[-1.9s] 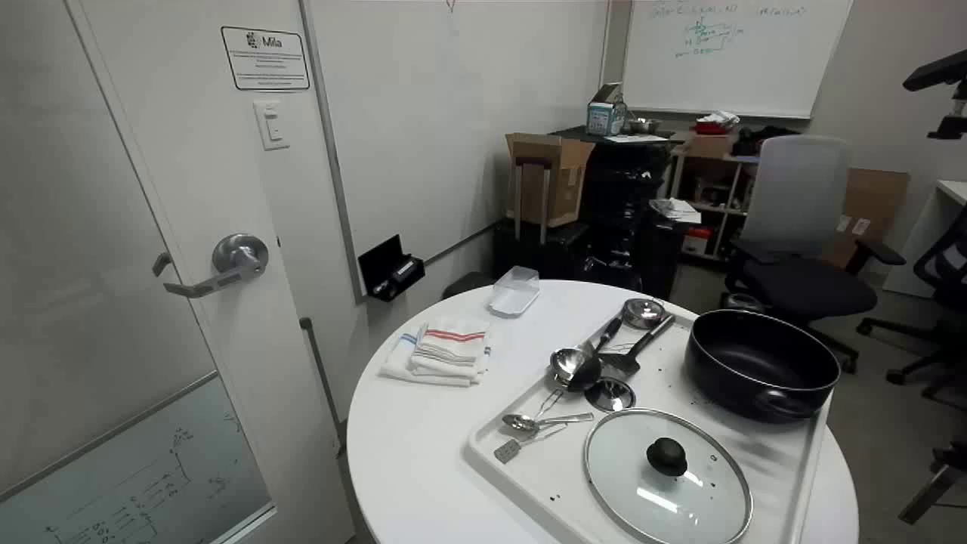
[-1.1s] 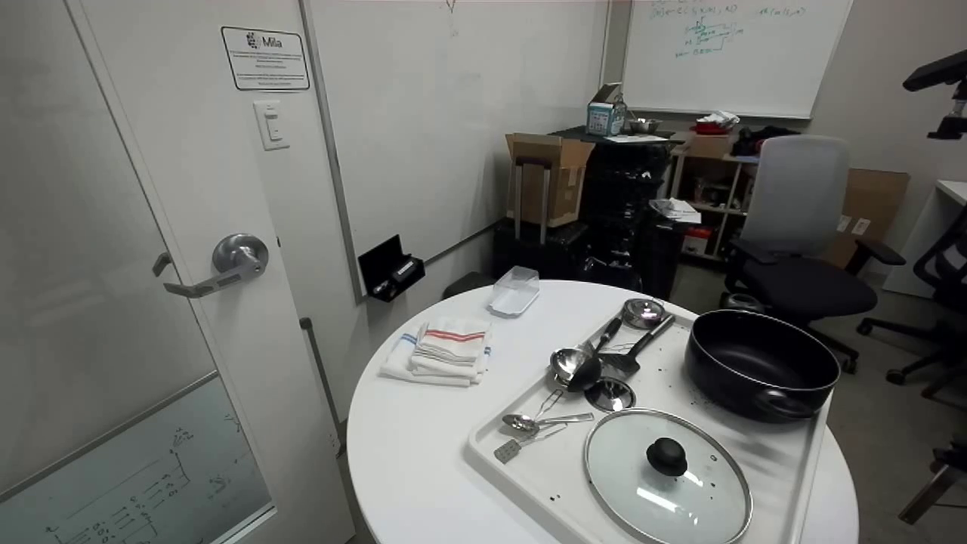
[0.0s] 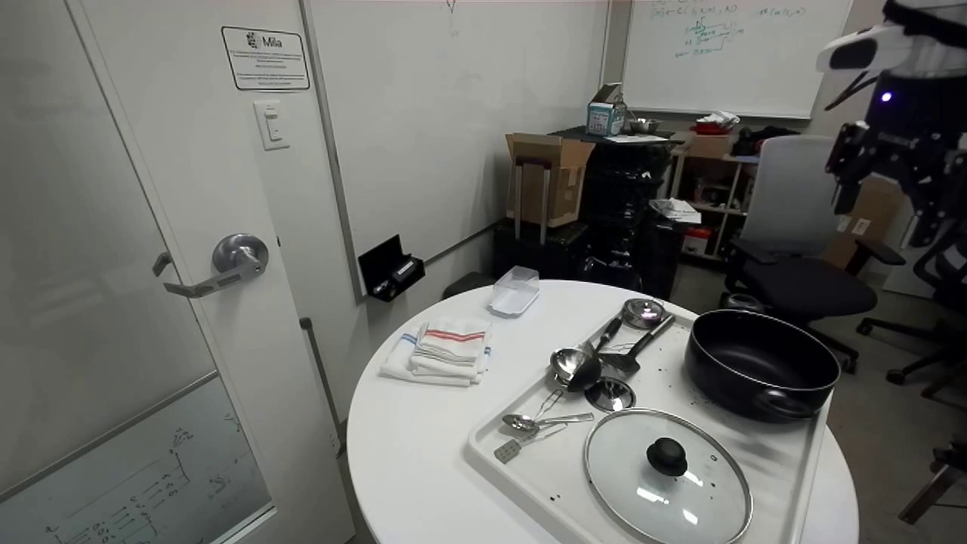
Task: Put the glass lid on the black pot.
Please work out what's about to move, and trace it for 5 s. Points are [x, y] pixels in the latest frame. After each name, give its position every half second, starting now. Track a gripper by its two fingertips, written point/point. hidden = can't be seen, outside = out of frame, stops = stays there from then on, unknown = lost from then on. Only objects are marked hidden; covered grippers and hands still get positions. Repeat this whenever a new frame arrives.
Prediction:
glass lid with black knob: [668, 478] [668, 478] [668, 478] [668, 478] [668, 478] [668, 478] [668, 478] [667, 478] [671, 468] [687, 431] [704, 395]
gripper: [839, 212]/[902, 245] [765, 278]/[827, 316] [707, 324]/[764, 362] [685, 370]/[742, 408] [681, 410]/[738, 448] [661, 430]/[714, 467] [646, 436]/[691, 468] [653, 444]/[680, 463] [651, 442]/[678, 461] [660, 411]/[688, 431] [680, 365]/[705, 385]

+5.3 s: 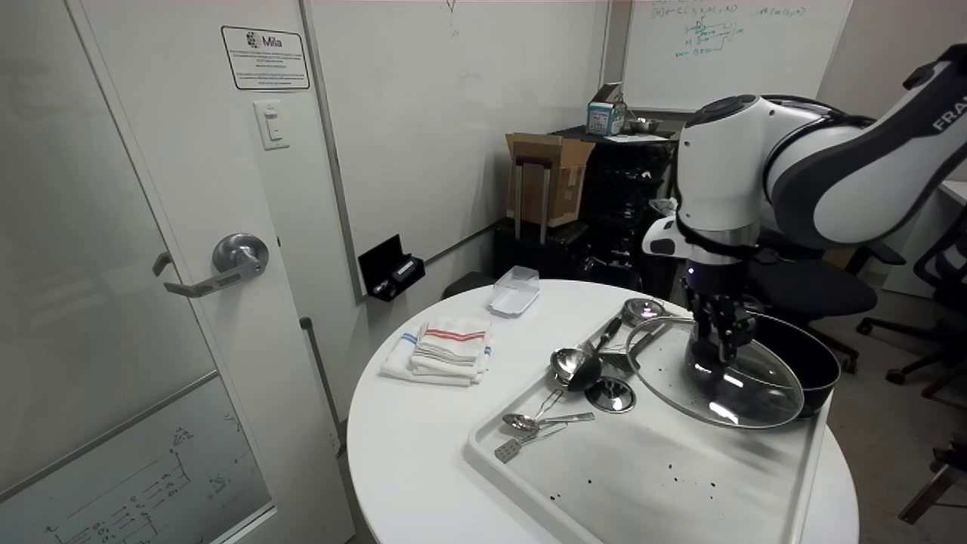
glass lid with black knob: [715, 370] [734, 361] [753, 352] [765, 347] [776, 342] [783, 338] [777, 335] [771, 340] [768, 345] stops
gripper: [702, 339]/[722, 357] [727, 320]/[736, 336] [750, 321]/[749, 334] [768, 324]/[760, 333] [786, 321]/[773, 328] [793, 314]/[779, 320] [787, 313]/[772, 318] [779, 319]/[764, 324] stops

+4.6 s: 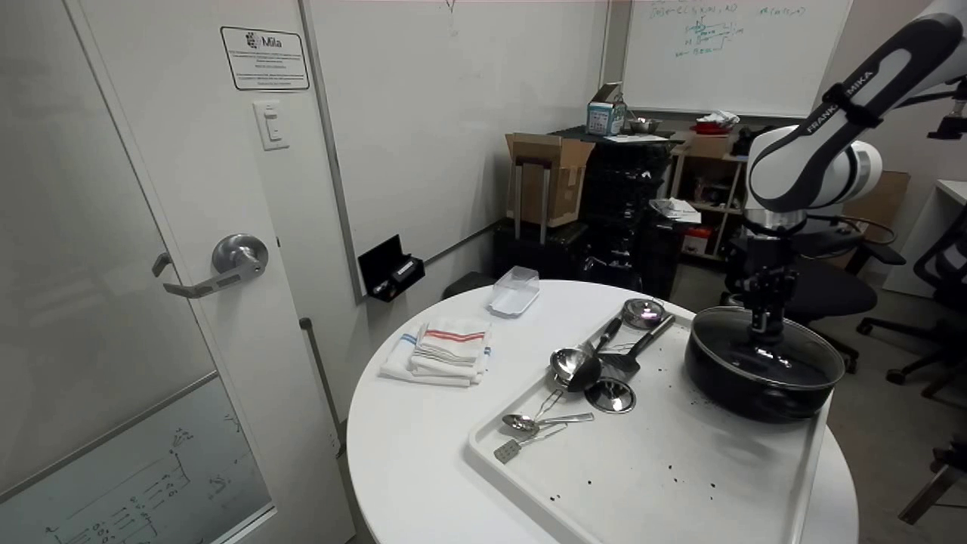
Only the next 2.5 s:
gripper: [776, 325]/[761, 331] [775, 325]/[760, 330] [777, 326]/[761, 331] [775, 325]/[760, 330] [774, 320]/[751, 327] [772, 312]/[743, 320]

